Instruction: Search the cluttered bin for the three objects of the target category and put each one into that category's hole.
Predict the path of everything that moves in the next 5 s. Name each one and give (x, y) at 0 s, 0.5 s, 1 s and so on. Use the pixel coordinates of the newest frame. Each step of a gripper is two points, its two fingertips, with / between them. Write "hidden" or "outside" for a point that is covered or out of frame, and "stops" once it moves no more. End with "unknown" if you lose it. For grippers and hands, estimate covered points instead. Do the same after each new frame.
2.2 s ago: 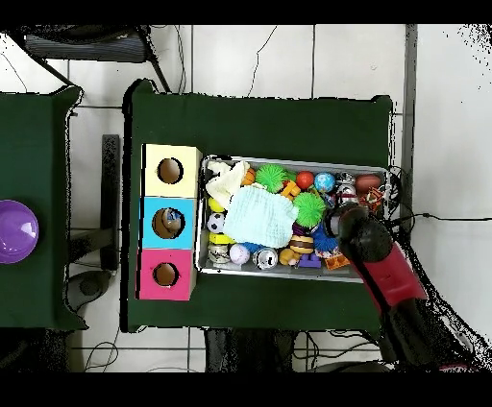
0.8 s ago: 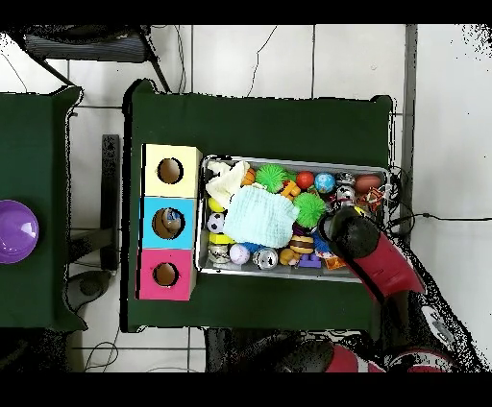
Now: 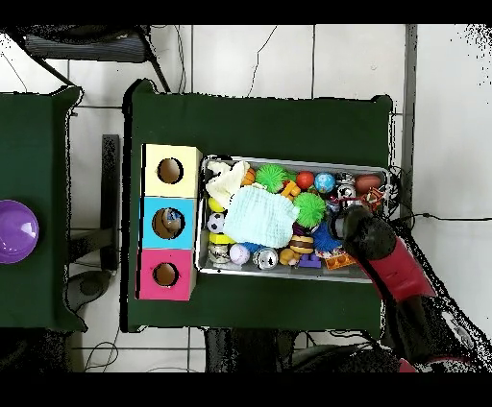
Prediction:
green spiky ball: (310, 209) (310, 209) (310, 209) (310, 209) (310, 209) (310, 209) (308, 209) (306, 209) hidden (327, 202) (326, 203)
gripper: (348, 212)/(348, 212) (346, 211)/(346, 211) (342, 211)/(342, 211) (341, 209)/(342, 214) (335, 204)/(336, 217) (335, 206)/(336, 212) (334, 207)/(334, 211) (337, 199)/(338, 204) (331, 190)/(333, 195) (305, 189)/(307, 193) (275, 177)/(278, 182)

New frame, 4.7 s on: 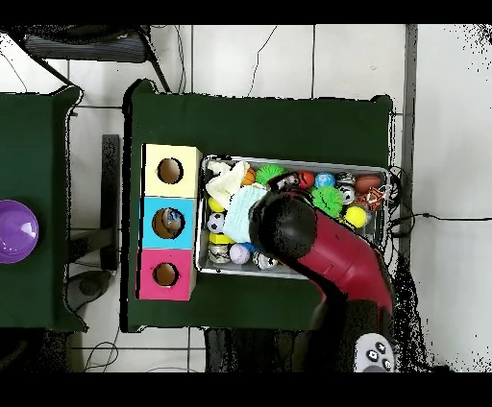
gripper: (296, 186)/(299, 190) (262, 173)/(265, 178) (219, 170)/(222, 175) (212, 174)/(214, 179) (204, 199)/(206, 203) (185, 214)/(187, 219) (177, 216)/(179, 220) (170, 217)/(172, 222) (166, 213)/(174, 228) (177, 214)/(184, 229) (215, 205)/(221, 221)

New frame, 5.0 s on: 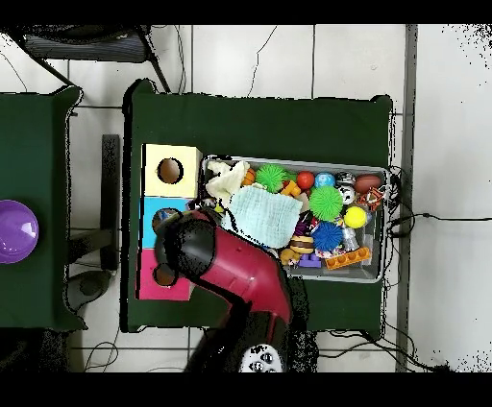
gripper: (215, 205)/(221, 221) (306, 189)/(308, 206) (359, 188)/(359, 205) (369, 188)/(370, 203) (367, 171)/(369, 186) (364, 156)/(366, 170) (361, 152)/(363, 167) (363, 153)/(366, 167) (357, 160)/(361, 175) (348, 173)/(352, 187) (345, 180)/(349, 194)

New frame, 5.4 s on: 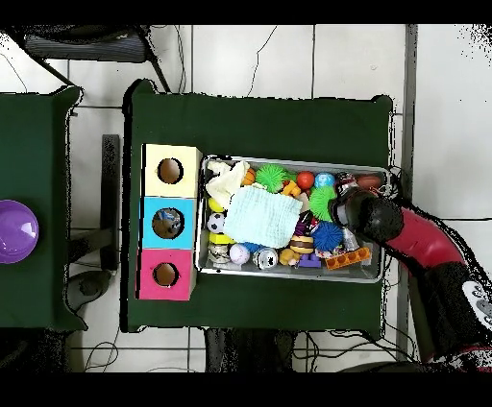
gripper: (341, 187)/(345, 201) (354, 194)/(359, 207) (391, 196)/(395, 210) (397, 199)/(400, 213) (386, 198)/(389, 212) (376, 195)/(379, 209) (369, 194)/(372, 208) (358, 198)/(361, 211) (356, 197)/(359, 210) (351, 197)/(354, 210) (351, 197)/(355, 210)

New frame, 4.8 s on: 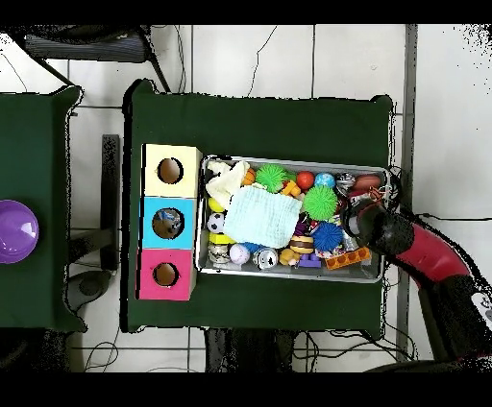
gripper: (351, 197)/(354, 209) (351, 197)/(355, 210) (351, 199)/(355, 212) (351, 201)/(356, 214) (354, 202)/(359, 214) (355, 200)/(360, 213) (355, 203)/(361, 216) (357, 214)/(363, 227) stops

